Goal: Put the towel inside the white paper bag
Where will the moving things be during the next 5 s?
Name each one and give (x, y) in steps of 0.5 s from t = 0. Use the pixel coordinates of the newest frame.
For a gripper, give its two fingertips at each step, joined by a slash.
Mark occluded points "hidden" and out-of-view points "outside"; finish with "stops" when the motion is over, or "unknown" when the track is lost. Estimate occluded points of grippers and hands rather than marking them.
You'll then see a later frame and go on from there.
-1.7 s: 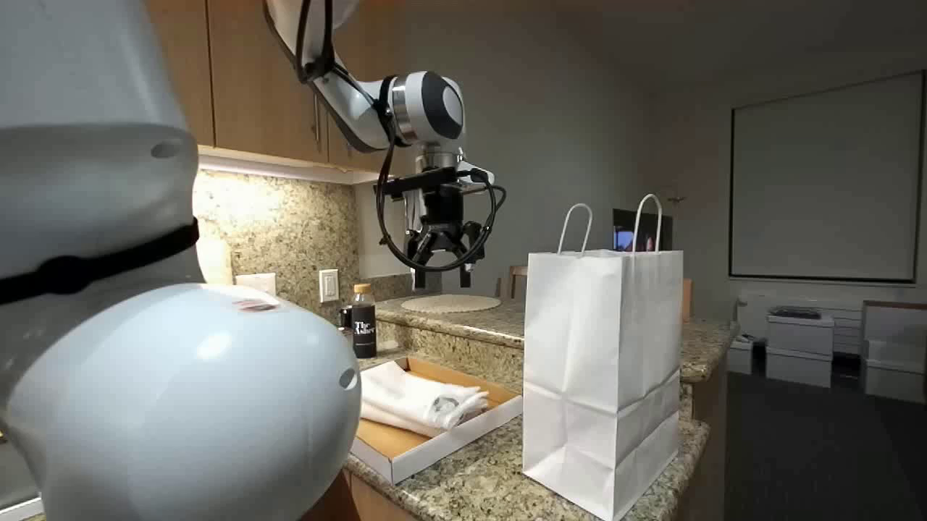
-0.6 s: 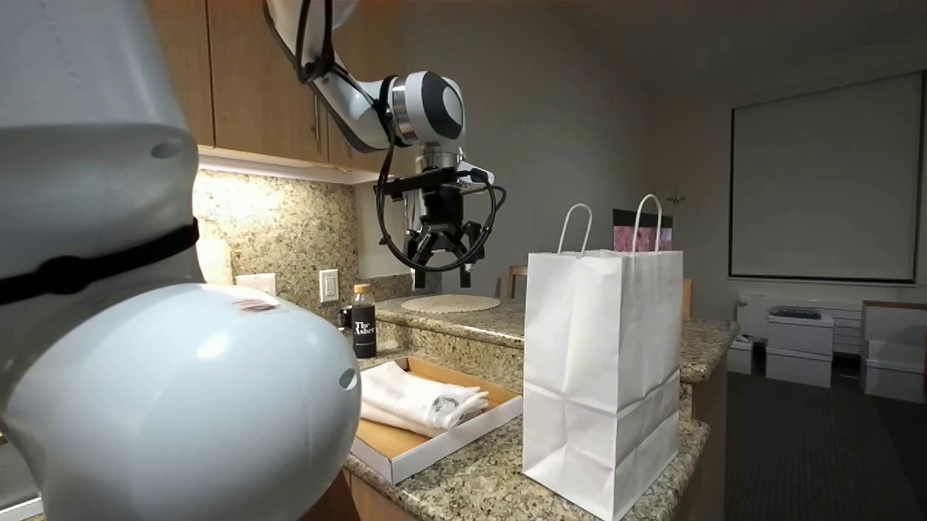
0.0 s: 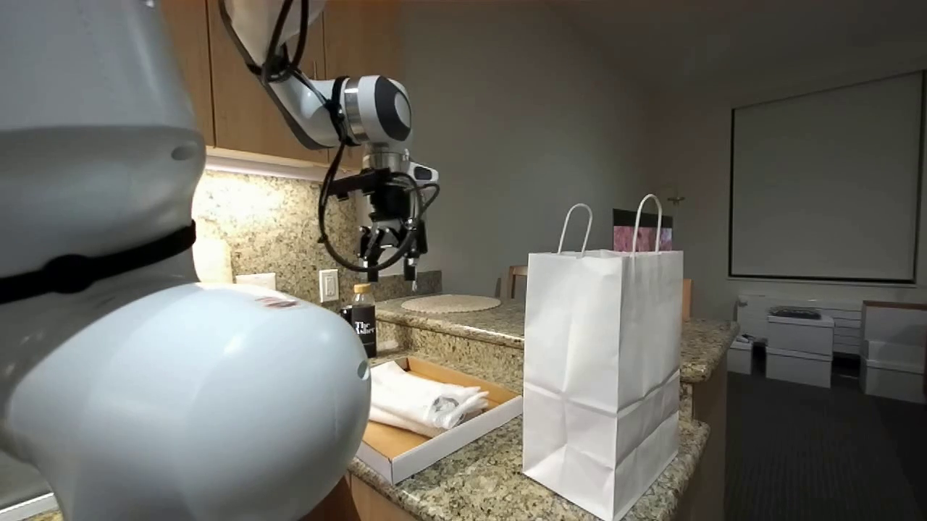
gripper: (410, 281)/(376, 282) (345, 323)/(332, 316) (306, 377)/(315, 361) (309, 393)/(330, 371) (312, 388)/(337, 366) (350, 391)/(381, 365) (380, 433)/(412, 404) (416, 417)/(446, 387) (422, 409)/(450, 378) (425, 427)/(452, 396) (443, 429)/(457, 408)

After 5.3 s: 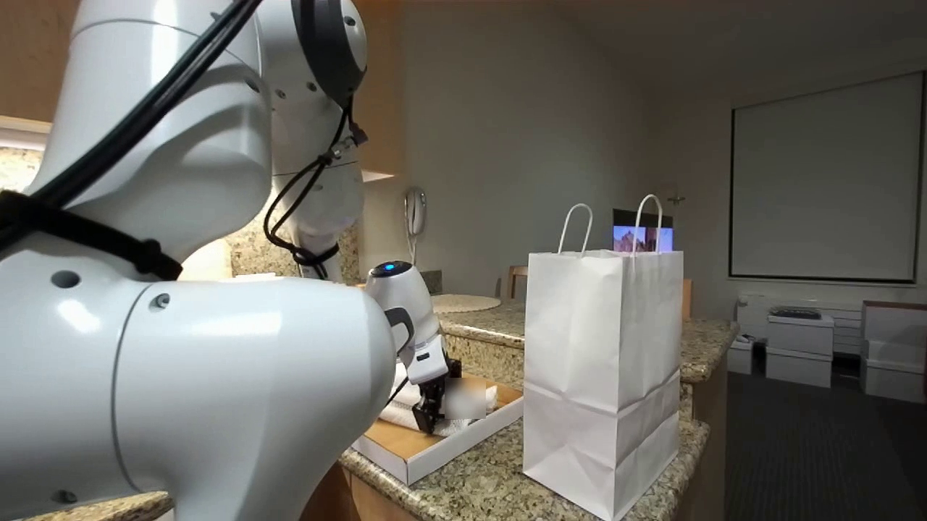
white folded towel: (424, 397) (407, 392) (388, 395) (387, 379) (383, 380) (380, 370) (367, 306) (397, 231) (469, 174) (550, 122) (631, 71)
white folded towel: (410, 415) (398, 411) (382, 418) (382, 407) (381, 416) stops
shallow cardboard tray: (417, 417) (404, 414) (394, 420) stops
gripper: (445, 423)/(453, 411) (424, 397)/(425, 394) (402, 402)/(403, 401) (400, 385)/(402, 384) (394, 386)/(395, 385) (391, 374)/(392, 373) (382, 303)/(384, 302) (402, 216)/(404, 216) (476, 131)/(478, 131) (539, 82)/(542, 81) outside

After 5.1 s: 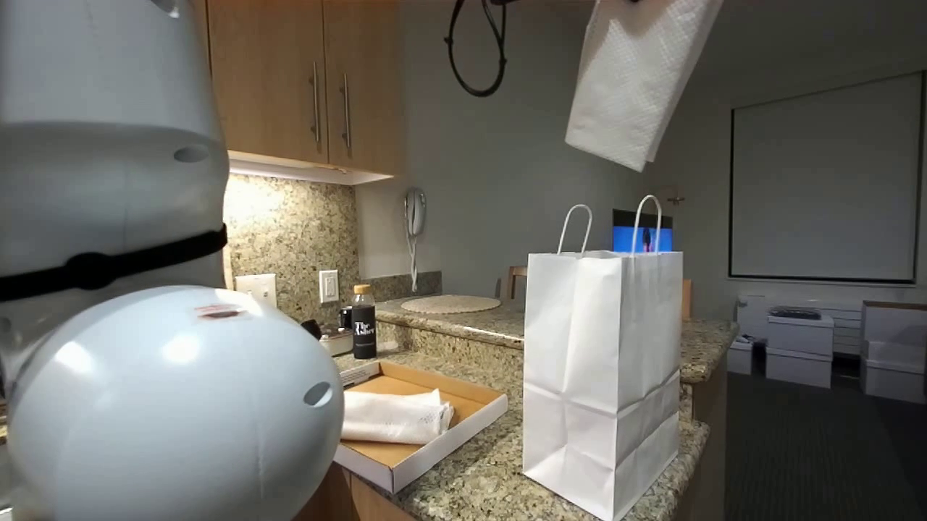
white folded towel: (642, 64) (682, 88) (685, 105) (679, 120) (673, 135) (650, 139) (625, 140) (600, 142) (614, 169) (625, 216) hidden
gripper: outside (693, 49)/(695, 49) (676, 48)/(676, 48) (689, 98)/(687, 98) (679, 99)/(675, 100) (624, 125)/(620, 127) (581, 112)/(578, 113) (589, 110)/(585, 111) (621, 133)/(617, 134) (623, 161)/(618, 162) (630, 141)/(605, 149)

